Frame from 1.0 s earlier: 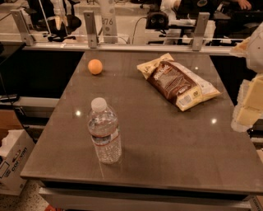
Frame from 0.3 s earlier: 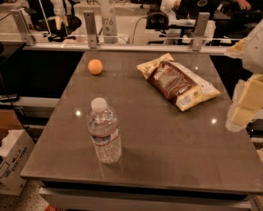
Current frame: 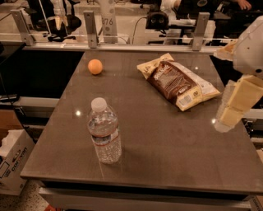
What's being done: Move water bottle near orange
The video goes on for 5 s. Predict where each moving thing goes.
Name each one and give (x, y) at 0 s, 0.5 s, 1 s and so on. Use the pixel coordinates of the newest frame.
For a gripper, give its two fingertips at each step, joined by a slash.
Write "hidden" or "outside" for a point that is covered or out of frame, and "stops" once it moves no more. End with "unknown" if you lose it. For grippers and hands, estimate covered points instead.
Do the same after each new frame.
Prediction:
clear plastic water bottle: (105, 132) (105, 132) (105, 132) (105, 132) (105, 132) (105, 132) (105, 132) (104, 126) (108, 115) (113, 95) (114, 80)
robot gripper: (221, 128)/(214, 55) (197, 135)/(192, 60) (169, 143)/(169, 64) (144, 147)/(146, 69) (122, 154)/(125, 77) (110, 159)/(111, 86) (98, 157)/(97, 96) (91, 139)/(95, 103) (93, 121)/(98, 91) (99, 98)/(104, 72) (101, 79)/(107, 57)

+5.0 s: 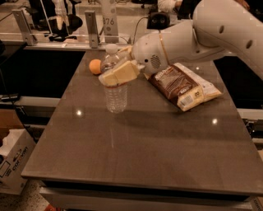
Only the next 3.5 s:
clear plastic water bottle: (114, 80) (111, 70) (110, 63) (109, 58) (108, 53) (106, 54) (105, 55) (104, 56)
robot gripper: (101, 79)/(107, 57) (100, 67)/(105, 49) (99, 60)/(103, 44) (98, 54)/(103, 40) (97, 49)/(102, 35) (95, 51)/(100, 37) (93, 53)/(98, 39) (92, 54)/(96, 40)

